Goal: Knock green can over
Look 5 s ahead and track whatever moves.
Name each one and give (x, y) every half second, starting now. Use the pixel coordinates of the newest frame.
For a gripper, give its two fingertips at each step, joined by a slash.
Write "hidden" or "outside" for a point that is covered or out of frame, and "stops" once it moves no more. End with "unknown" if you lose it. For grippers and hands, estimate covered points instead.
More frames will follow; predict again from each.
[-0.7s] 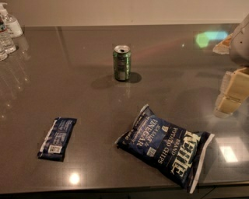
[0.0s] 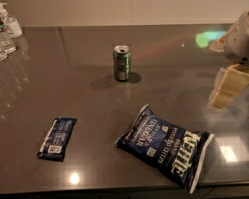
robot gripper: (213, 109)/(211, 48) (196, 98)/(199, 44) (178, 86)/(187, 40) (163, 81)/(174, 40) (147, 75)/(161, 40) (137, 72)/(151, 39) (127, 70)/(141, 38) (123, 70)/(136, 39) (118, 70)/(132, 40) (115, 69)/(127, 43) (113, 65)/(120, 51)

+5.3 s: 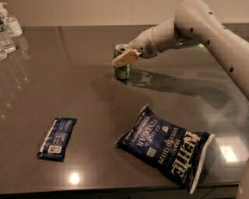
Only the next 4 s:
green soda can: (123, 62) (125, 60) (132, 60) (142, 65) (148, 71) (149, 74) (149, 77) (147, 79) (144, 82)
robot gripper: (114, 63)/(121, 50) (116, 62)/(122, 48) (122, 63)/(127, 50) (133, 71)/(136, 56) (141, 78)/(142, 63) (143, 83)/(143, 68) (143, 86)/(143, 71) (143, 92)/(139, 67) (144, 98)/(137, 60)

